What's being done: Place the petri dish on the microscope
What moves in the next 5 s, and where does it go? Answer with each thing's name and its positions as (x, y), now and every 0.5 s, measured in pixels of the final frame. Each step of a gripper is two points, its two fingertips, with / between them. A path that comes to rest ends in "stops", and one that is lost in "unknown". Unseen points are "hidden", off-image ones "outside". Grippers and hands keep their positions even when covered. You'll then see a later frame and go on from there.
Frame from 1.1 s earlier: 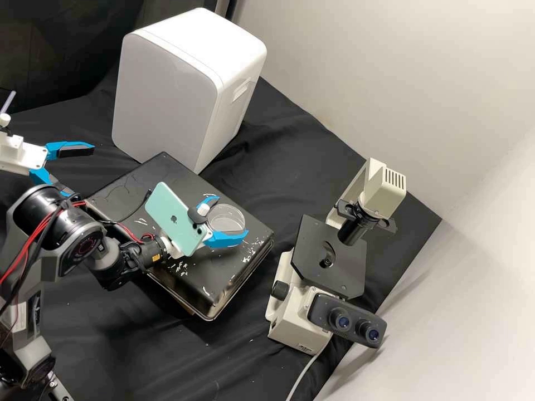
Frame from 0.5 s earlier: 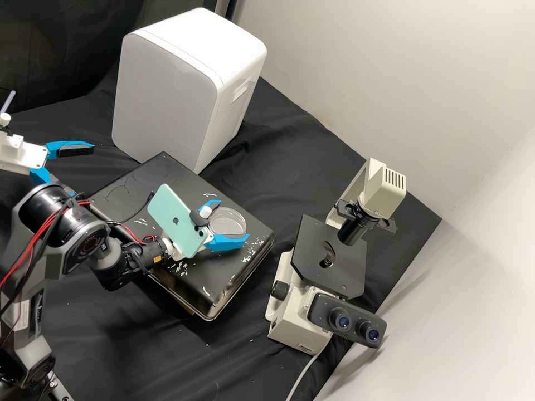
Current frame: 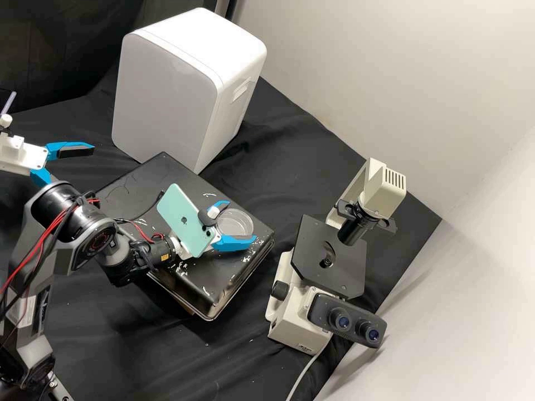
right gripper: (230, 202)/(257, 236) (229, 201)/(258, 236) (224, 198)/(260, 240) (220, 197)/(260, 243) (216, 200)/(254, 246) (215, 200)/(254, 246) (219, 202)/(254, 243) (225, 206)/(253, 239) (226, 206)/(252, 238) (227, 206)/(253, 239) (234, 203)/(261, 239)

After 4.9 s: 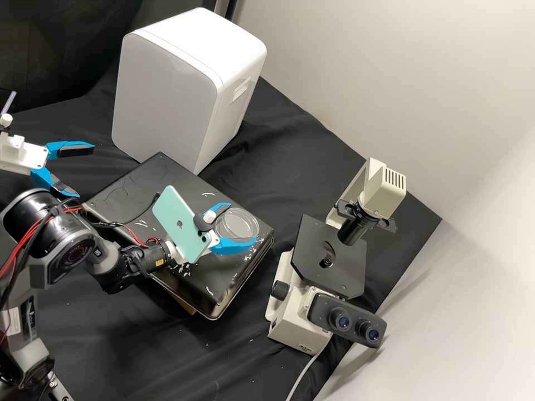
clear petri dish: (237, 226) (251, 225) (265, 222) (279, 219) (288, 233) (297, 242) (304, 244) (311, 246) (317, 247) (319, 248) (321, 249)
right gripper: (231, 204)/(257, 238) (246, 202)/(271, 241) (261, 199)/(285, 238) (276, 195)/(299, 236) (285, 209)/(307, 249) (294, 218)/(315, 258) (302, 220)/(323, 259) (309, 221)/(330, 259) (315, 222)/(336, 260) (316, 222)/(339, 260) (316, 222)/(341, 261)

